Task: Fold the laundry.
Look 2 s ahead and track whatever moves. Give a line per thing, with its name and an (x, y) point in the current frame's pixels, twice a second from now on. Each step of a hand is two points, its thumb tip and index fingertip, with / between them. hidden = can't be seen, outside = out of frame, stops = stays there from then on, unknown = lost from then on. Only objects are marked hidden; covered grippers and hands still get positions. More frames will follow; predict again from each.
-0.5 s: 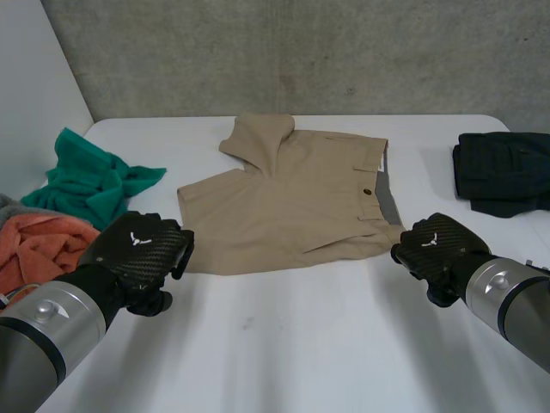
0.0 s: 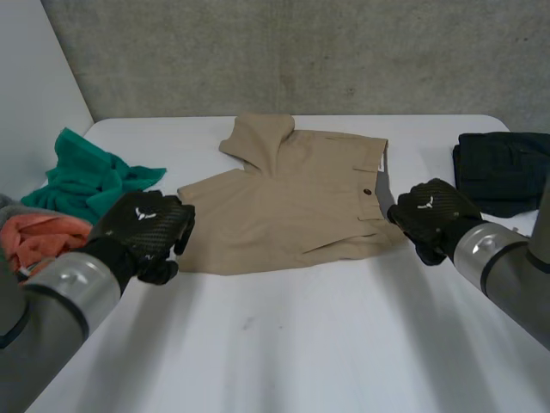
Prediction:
left robot hand: (172, 268)/(178, 251) (180, 285)/(191, 236) (180, 286)/(193, 243) (179, 288)/(195, 250) (179, 289)/(196, 255)
right robot hand: (420, 252)/(406, 232) (407, 254)/(393, 221) (404, 249)/(393, 224) (402, 243)/(393, 227) (400, 240)/(394, 229)

